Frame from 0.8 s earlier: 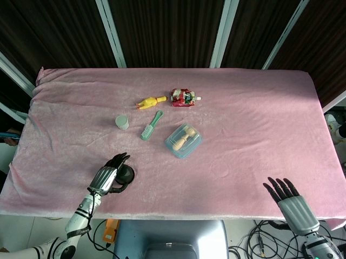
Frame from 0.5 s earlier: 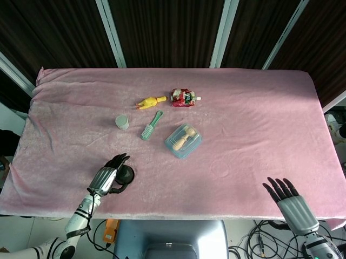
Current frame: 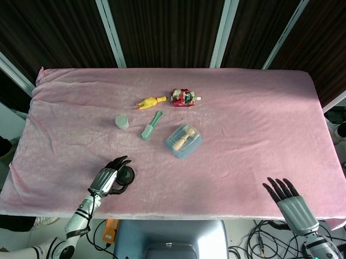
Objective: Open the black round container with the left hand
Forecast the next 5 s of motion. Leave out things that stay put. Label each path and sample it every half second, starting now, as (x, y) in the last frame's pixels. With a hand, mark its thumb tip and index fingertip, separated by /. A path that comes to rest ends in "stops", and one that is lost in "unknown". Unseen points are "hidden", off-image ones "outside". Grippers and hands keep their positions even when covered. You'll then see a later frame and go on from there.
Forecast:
black round container lid: (124, 175) (125, 175) (124, 172) (106, 157) (117, 166) (112, 162) (105, 156) (117, 167) (120, 177) stops
black round container base with dice: (125, 175) (125, 176) (124, 173) (106, 159) (120, 167) (114, 163) (105, 157) (118, 168) (122, 177) stops
left robot hand: (128, 185)/(131, 161) (129, 186)/(132, 163) (127, 182)/(131, 161) (109, 168)/(115, 148) (121, 176)/(124, 154) (116, 173)/(118, 151) (107, 167)/(111, 146) (120, 177)/(123, 156) (123, 187)/(128, 167) (123, 188)/(129, 164) (124, 188)/(130, 164)

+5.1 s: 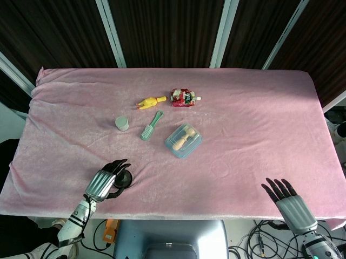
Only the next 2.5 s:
black round container lid: (122, 179) (121, 178) (116, 173) (106, 169) stops
left robot hand: (124, 188)/(131, 165) (124, 187)/(130, 170) (121, 184)/(125, 166) (110, 178)/(115, 162) (108, 178)/(115, 155) (96, 184)/(100, 161)

